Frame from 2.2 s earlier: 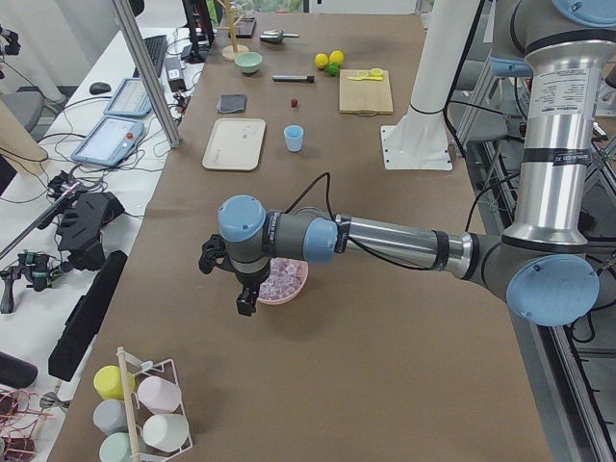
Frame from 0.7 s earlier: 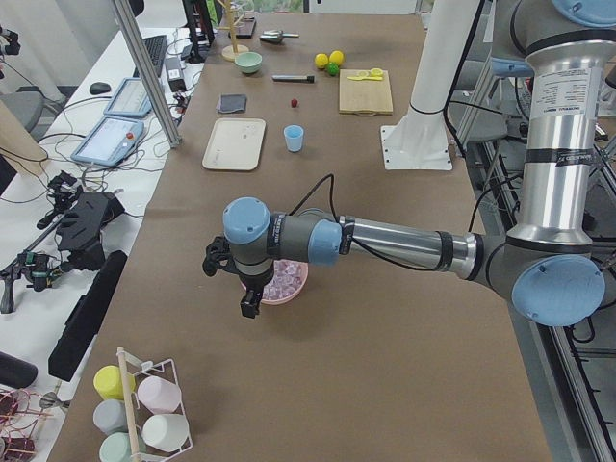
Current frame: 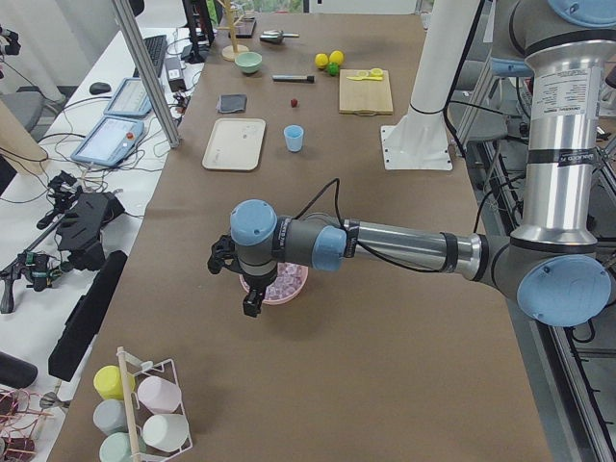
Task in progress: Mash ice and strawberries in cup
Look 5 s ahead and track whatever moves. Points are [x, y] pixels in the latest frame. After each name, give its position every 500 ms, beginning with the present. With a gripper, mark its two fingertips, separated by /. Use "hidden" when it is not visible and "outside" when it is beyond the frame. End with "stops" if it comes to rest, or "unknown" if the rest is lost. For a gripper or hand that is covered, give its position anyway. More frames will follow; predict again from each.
robot's left gripper: [257, 311]/[270, 279] [257, 310]/[270, 279] [257, 310]/[271, 279] [259, 312]/[272, 280] [261, 299]/[267, 267] [269, 283]/[268, 253] [283, 283]/[280, 256] [287, 286]/[284, 263] [291, 281]/[289, 262] stops

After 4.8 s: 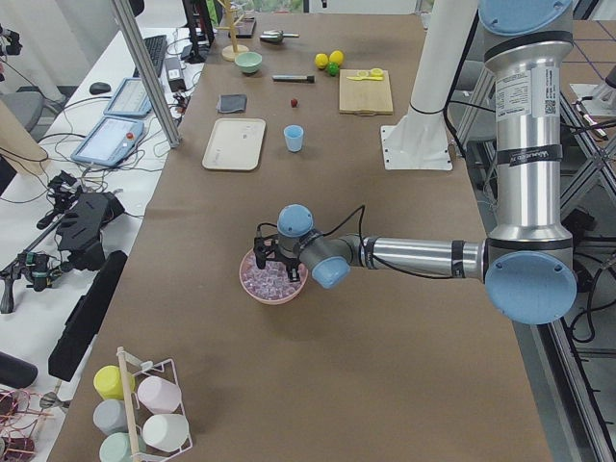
robot's left gripper: [291, 278]/[289, 264] [289, 274]/[289, 266] [290, 261]/[290, 253] [278, 207]/[278, 199] [279, 155]/[279, 149] [291, 133]/[291, 127] [292, 128]/[292, 122] [291, 133]/[292, 118] [273, 160]/[272, 139] [265, 207]/[258, 184] [274, 236]/[263, 212]
robot's right gripper: [325, 7]/[324, 1] [325, 7]/[324, 1] [325, 7]/[324, 2] [324, 7]/[323, 1] [324, 7]/[323, 1] [324, 7]/[322, 2] [324, 7]/[322, 1] [324, 7]/[322, 1] [324, 7]/[322, 1] [322, 6]/[319, 1] [316, 10]/[312, 5]

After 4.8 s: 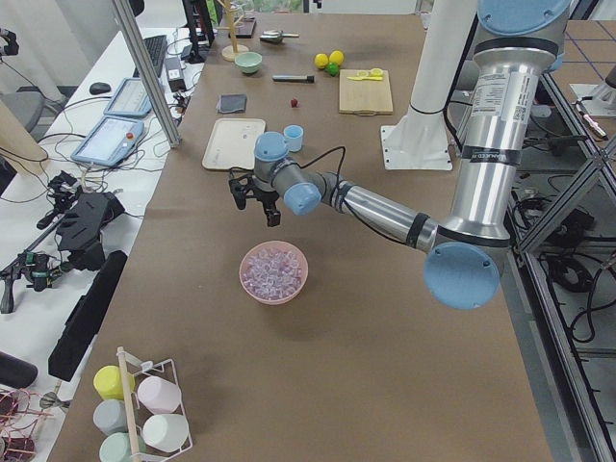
robot's left gripper: [270, 225]/[261, 202] [285, 256]/[272, 232] [289, 269]/[272, 250] [290, 270]/[272, 252] [293, 267]/[274, 251] [296, 266]/[277, 250] [297, 266]/[279, 251] [295, 261]/[284, 252] [293, 253]/[287, 249] [284, 238]/[278, 232] [276, 189]/[272, 183]

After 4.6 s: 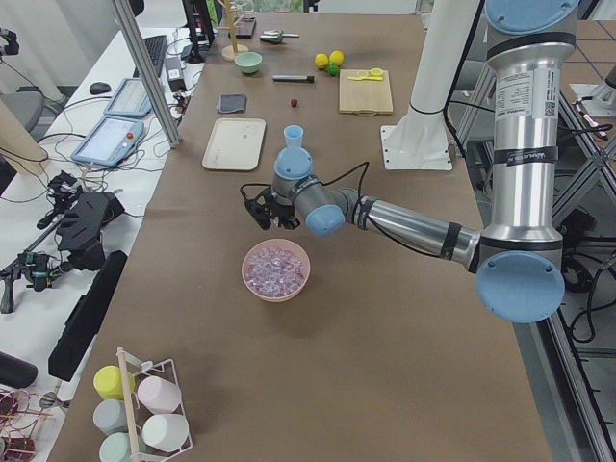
robot's left gripper: [281, 227]/[276, 221] [279, 175]/[276, 169] [291, 142]/[288, 137] [295, 133]/[293, 128] [298, 130]/[296, 126] [294, 132]/[292, 127] [293, 135]/[288, 118] [278, 159]/[281, 139] [262, 202]/[275, 184] [260, 249]/[273, 227] [265, 272]/[266, 247]

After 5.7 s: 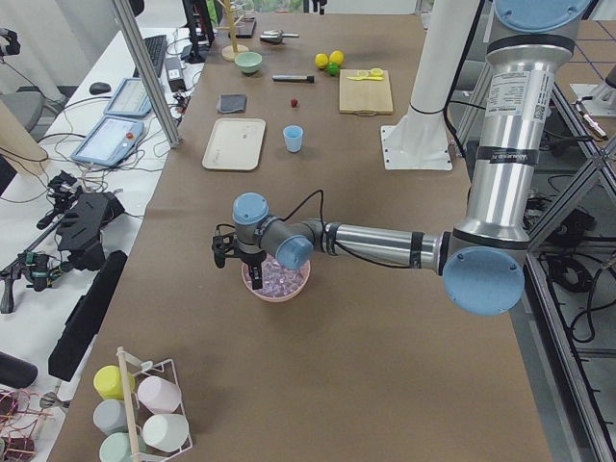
robot's left gripper: [256, 287]/[254, 264] [258, 290]/[255, 268] [257, 285]/[255, 274] [253, 280]/[251, 273] [249, 238]/[248, 231] [264, 176]/[263, 170] [284, 140]/[283, 135] [293, 129]/[292, 124] [299, 128]/[298, 121] [295, 135]/[291, 115] [288, 154]/[288, 133]
robot's right gripper: [322, 14]/[316, 12] [321, 14]/[315, 12] [322, 14]/[316, 12] [323, 14]/[317, 12] [323, 14]/[317, 12] [323, 14]/[317, 12] [322, 14]/[316, 12] [318, 16]/[311, 15] [311, 31]/[304, 30] [307, 58]/[300, 55] [306, 85]/[298, 78]

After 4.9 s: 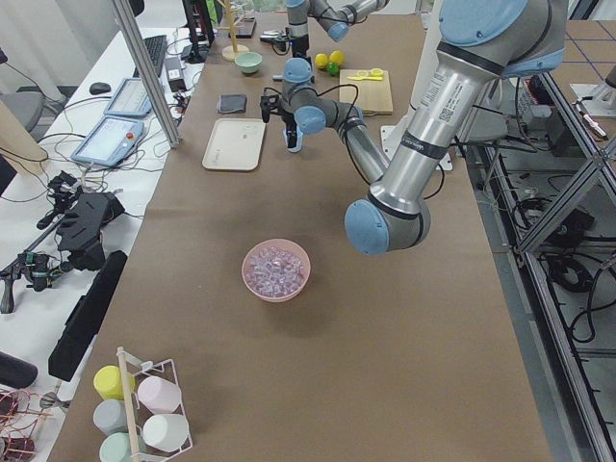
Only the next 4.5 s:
red strawberry: hidden hidden hidden hidden hidden [287, 112] [293, 122] [295, 127] hidden hidden
robot's left gripper: [289, 150]/[288, 129] [290, 175]/[293, 152] [292, 179]/[295, 157] [291, 181]/[294, 159] [278, 198]/[285, 176] [267, 253]/[278, 229] [266, 272]/[278, 246] [267, 273]/[279, 247] [269, 279]/[279, 253] [264, 296]/[275, 266]
robot's right gripper: [306, 81]/[299, 75] [299, 97]/[293, 89] [296, 104]/[291, 97] [294, 104]/[292, 101] [287, 105]/[285, 102] [286, 114]/[285, 111] [294, 125]/[293, 122] [293, 127]/[291, 124] [291, 125]/[289, 116] [281, 97]/[280, 89]

